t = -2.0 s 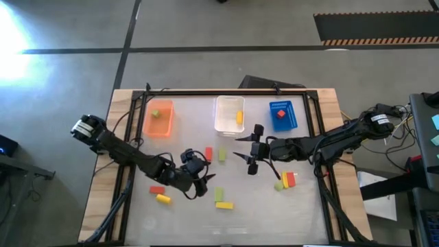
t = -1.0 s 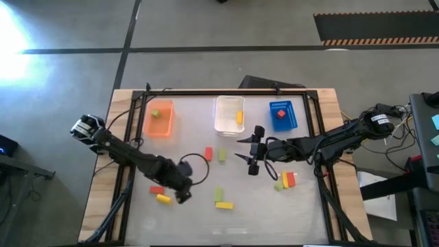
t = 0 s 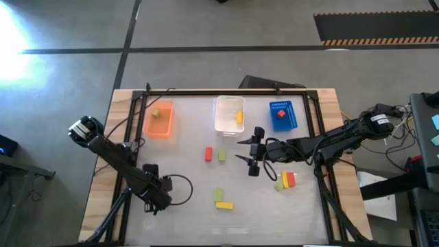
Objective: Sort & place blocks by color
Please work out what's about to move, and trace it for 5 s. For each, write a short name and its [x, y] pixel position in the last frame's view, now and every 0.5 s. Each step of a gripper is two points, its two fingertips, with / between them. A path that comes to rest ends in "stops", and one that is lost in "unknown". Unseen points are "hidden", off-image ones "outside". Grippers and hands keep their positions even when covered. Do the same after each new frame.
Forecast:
red rectangular block: hidden hidden hidden hidden [202, 165] [222, 162] [235, 163] [237, 163] [238, 163] [244, 148] hidden
robot's left gripper: [155, 185]/[155, 196] [154, 185]/[154, 195] [153, 186]/[153, 191] [164, 174]/[165, 179] [202, 162]/[203, 168] [222, 159]/[224, 165] [236, 160]/[237, 166] [238, 160]/[239, 166] [237, 158]/[239, 169] [224, 153]/[227, 165] [211, 146]/[215, 158]
robot's right gripper: [235, 155]/[237, 144] [235, 155]/[237, 144] [235, 155]/[237, 144] [235, 156]/[237, 145] [235, 165]/[234, 153] [235, 166]/[234, 154] [235, 167]/[234, 155] [236, 166]/[234, 159] [236, 166]/[234, 160] [236, 156]/[236, 150] [266, 114]/[269, 111]

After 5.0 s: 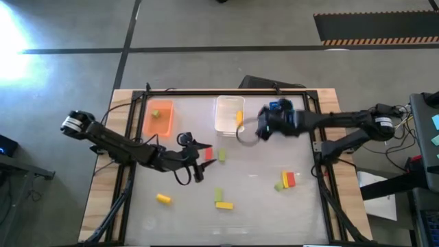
robot's left gripper: [212, 146]/[216, 158] [210, 146]/[214, 158] [210, 146]/[215, 158] [210, 145]/[215, 157] [211, 148]/[216, 159] [211, 146]/[216, 157] [221, 148]/[228, 157] [219, 149]/[227, 155] [219, 151]/[227, 157] [219, 153]/[226, 158] [223, 157]/[227, 160]
robot's right gripper: [264, 116]/[267, 112] [282, 109]/[286, 107] [282, 113]/[288, 110] [278, 112]/[286, 108] [265, 120]/[271, 115] [247, 142]/[250, 134] [248, 136]/[252, 127] [256, 131]/[261, 122] stops

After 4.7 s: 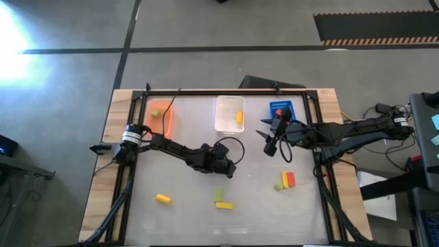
green rectangular block: hidden [217, 147] hidden hidden hidden hidden [158, 123] stops
robot's left gripper: [221, 155]/[226, 158] [220, 153]/[224, 156] [182, 119]/[186, 121] [154, 114]/[159, 116] [152, 114]/[159, 116] [164, 120]/[171, 123] [196, 141]/[202, 146] [207, 147]/[213, 151] [204, 148]/[210, 152] [201, 150]/[211, 156] [203, 154]/[210, 158]
robot's right gripper: [257, 131]/[261, 122] [257, 131]/[261, 122] [257, 131]/[261, 122] [257, 131]/[261, 122] [257, 131]/[261, 122] [257, 133]/[261, 124] [255, 141]/[259, 133] stops

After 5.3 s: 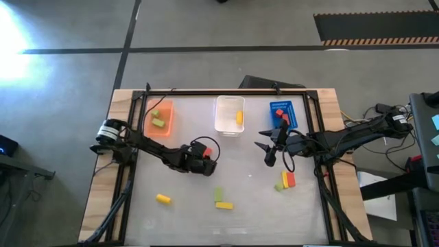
red rectangular block: [207, 154] [216, 154] [233, 164] [234, 163] [235, 162] [235, 161] hidden hidden hidden hidden hidden
robot's left gripper: [204, 154]/[208, 156] [218, 152]/[221, 156] [235, 162]/[235, 168] [235, 160]/[236, 166] [235, 159]/[236, 165] [236, 158]/[237, 164] [234, 154]/[236, 168] [231, 153]/[234, 167] [222, 145]/[225, 159] [217, 139]/[220, 155] [218, 140]/[220, 155]
robot's right gripper: [255, 143]/[258, 134] [252, 147]/[255, 138] [248, 163]/[246, 152] [238, 168]/[237, 153] [238, 166]/[236, 154] [237, 163]/[237, 157] [242, 147]/[244, 142] [276, 117]/[280, 115] stops

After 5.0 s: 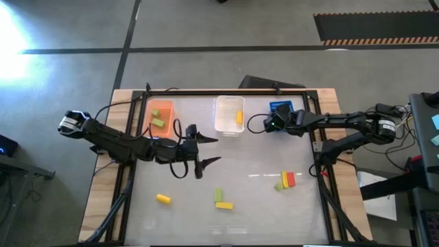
yellow cylinder block: [163, 199] [163, 199] [163, 199] [163, 199] hidden hidden hidden [197, 180] [204, 170] [207, 157] [213, 147]
robot's left gripper: [218, 140]/[220, 155] [215, 144]/[218, 158] [200, 159]/[205, 170] [194, 177]/[197, 189] [171, 197]/[171, 210] [164, 195]/[163, 207] [171, 192]/[171, 198] [201, 178]/[202, 184] [205, 168]/[206, 174] [209, 153]/[212, 159] [210, 154]/[213, 160]
robot's right gripper: [276, 118]/[281, 117] [273, 116]/[276, 114] [261, 119]/[263, 117] [257, 124]/[259, 122] [251, 124]/[253, 122] [251, 124]/[253, 122] [225, 137]/[225, 136] [216, 162]/[216, 161] [212, 169]/[211, 162] [207, 166]/[207, 152] [206, 160]/[206, 154]

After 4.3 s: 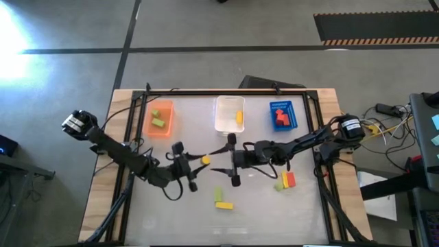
yellow cylinder block: [205, 161] [211, 151] [217, 142] [222, 132] [229, 102] [229, 107] [230, 113] stops
robot's left gripper: [206, 156]/[208, 162] [211, 154]/[213, 160] [210, 152]/[214, 162] [203, 145]/[208, 154] [191, 134]/[196, 144] [189, 132]/[194, 141] [189, 132]/[195, 141] [194, 137]/[199, 146] stops
robot's right gripper: [210, 168]/[209, 155] [205, 163]/[206, 152] [206, 161]/[206, 155] [219, 135]/[220, 130] [224, 101]/[226, 97] [219, 104]/[222, 101] [219, 108]/[224, 102] [236, 138]/[239, 132] [275, 183]/[280, 178] [285, 195]/[282, 186] [282, 194]/[278, 184]

